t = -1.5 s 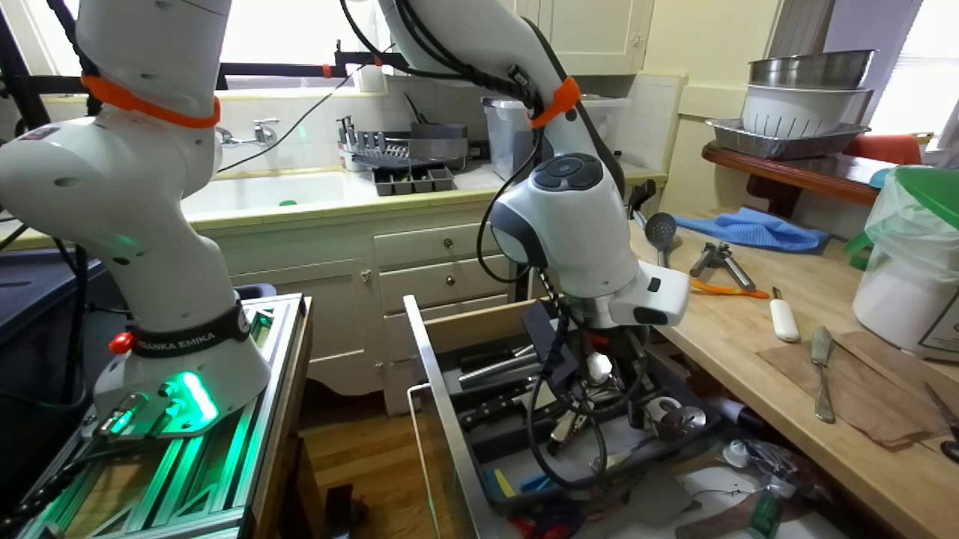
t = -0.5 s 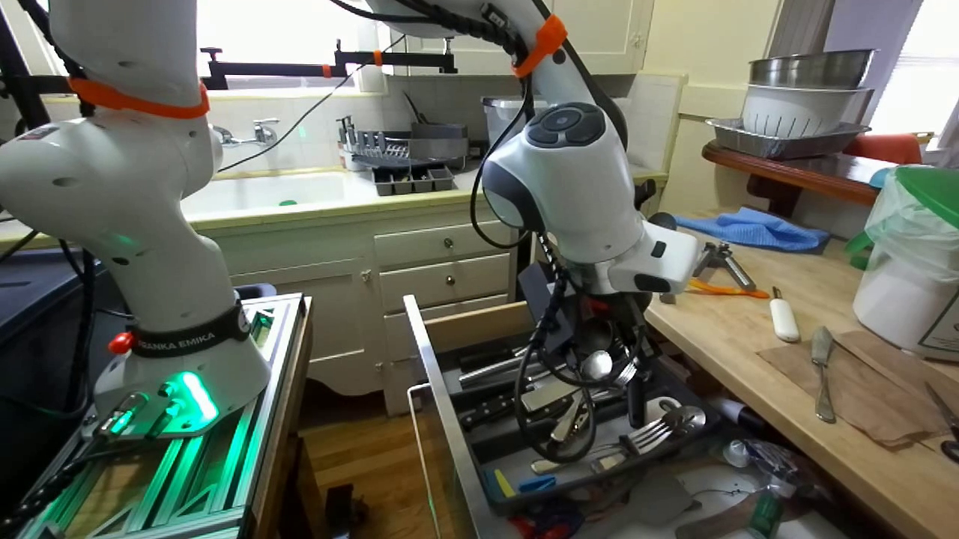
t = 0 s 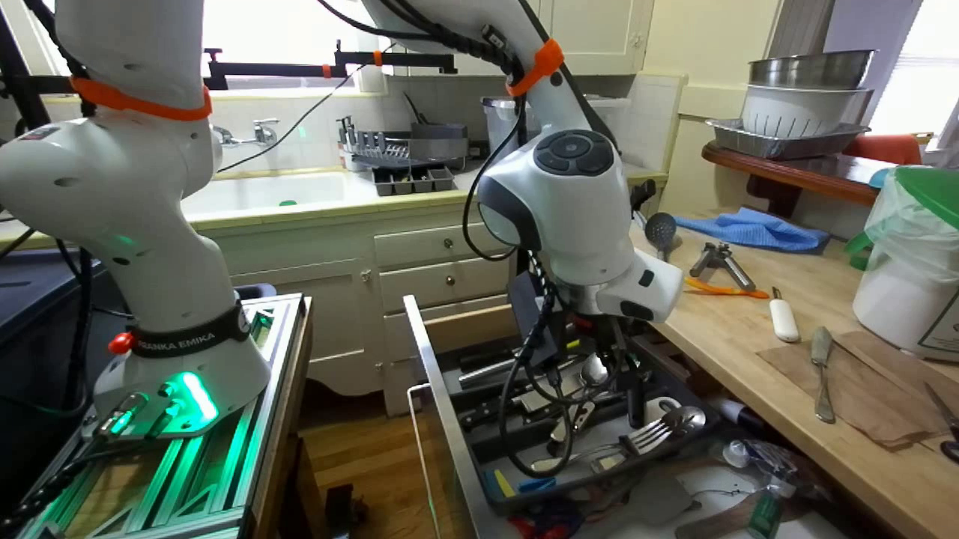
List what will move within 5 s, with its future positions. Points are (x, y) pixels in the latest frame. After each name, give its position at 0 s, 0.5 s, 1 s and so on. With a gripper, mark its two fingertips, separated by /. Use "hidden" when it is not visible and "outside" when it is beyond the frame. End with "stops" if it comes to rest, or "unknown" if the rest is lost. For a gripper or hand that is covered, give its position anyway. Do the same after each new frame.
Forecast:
large silver fork: (616, 446) (616, 446) (616, 446) (616, 446) (616, 446) (626, 441) (637, 434) (648, 438) (661, 437) (669, 403) (662, 377)
gripper: (618, 387)/(602, 356) (607, 420)/(585, 371) (602, 435)/(589, 407) (606, 447)/(600, 434) (610, 454)/(603, 441) (613, 449)/(610, 445) (637, 433)/(634, 428) (642, 446)/(640, 441) (654, 446)/(654, 440) (656, 405)/(655, 400) (630, 358)/(628, 354)

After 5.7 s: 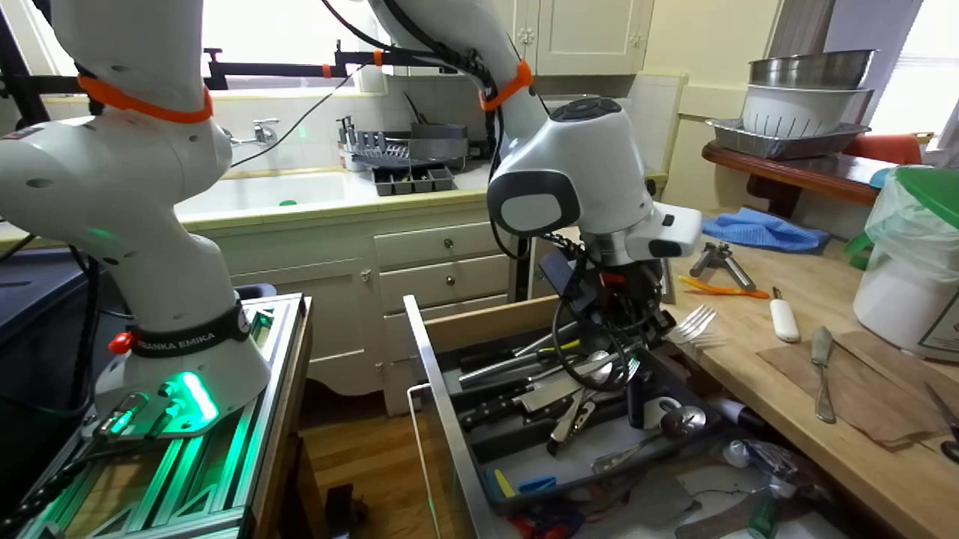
large silver fork: (653, 341) (674, 314) (691, 297) (704, 301) (730, 323) (744, 323) stops
gripper: (653, 346)/(649, 342) (689, 315)/(684, 311) (706, 294)/(700, 291) (712, 300)/(706, 297) (736, 328)/(730, 326) (754, 325)/(748, 323) (751, 315)/(745, 313) (758, 318)/(736, 313) (769, 313)/(712, 293) (706, 318)/(659, 290) (621, 339)/(580, 315)

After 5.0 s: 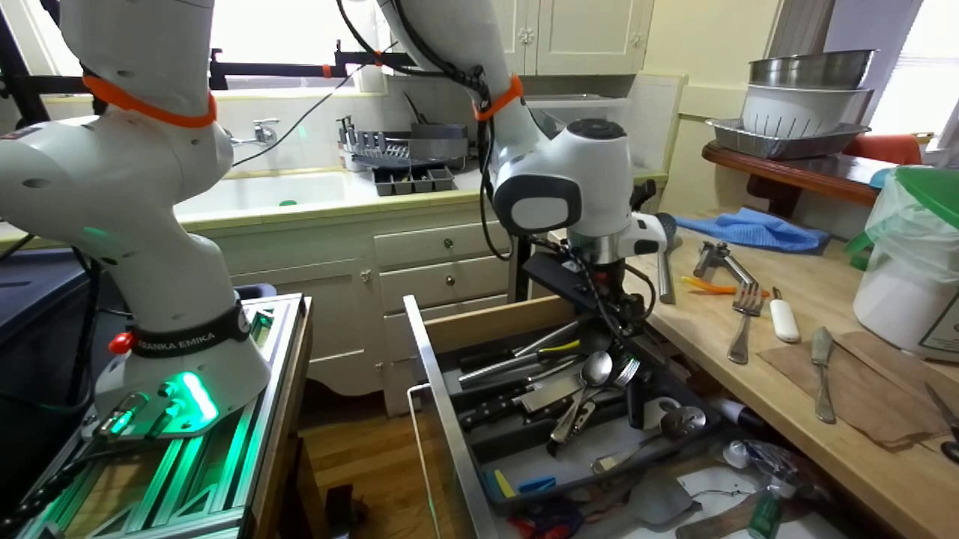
large silver spoon: (581, 394) (581, 394) (581, 394) (581, 394) (581, 394) (581, 394) (581, 394) (582, 394) (584, 393) (589, 390) (604, 392)
gripper: (621, 339)/(580, 315) (610, 347)/(568, 324) (604, 349)/(564, 327) (600, 372)/(561, 351) (595, 381)/(566, 367) (591, 389)/(572, 380) (587, 390)/(576, 385) (586, 391)/(580, 389) (588, 392)/(583, 390) (595, 386)/(590, 384) (610, 393)/(606, 389)

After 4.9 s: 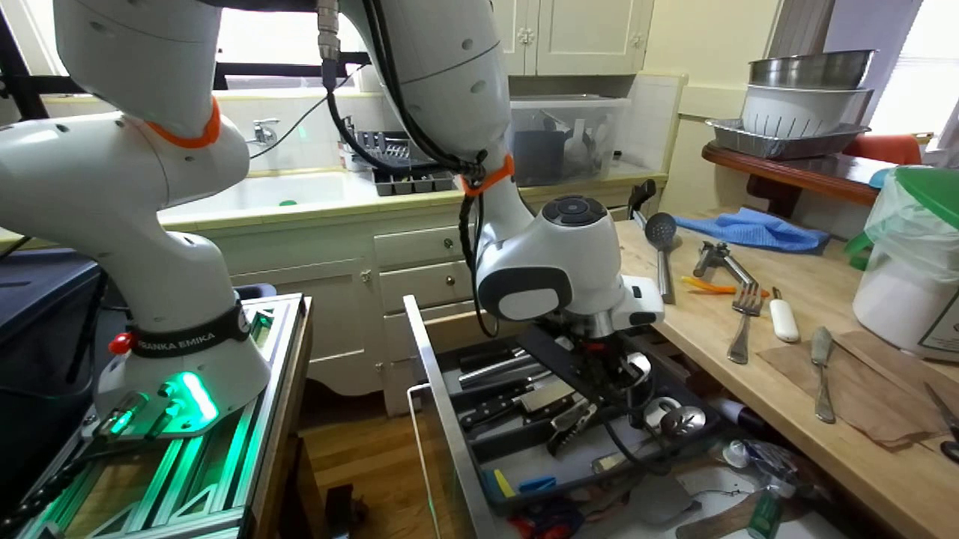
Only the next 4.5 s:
large silver spoon: (604, 389) (608, 409) (613, 426) (627, 435) (645, 440) stops
gripper: (609, 389)/(605, 386) (614, 425)/(610, 421) (615, 427)/(611, 423) (632, 441)/(628, 437) (652, 442)/(647, 437) (651, 436)/(647, 431) (650, 439)/(646, 435) (656, 440)/(651, 435) (663, 442)/(653, 432) (669, 427)/(635, 395)

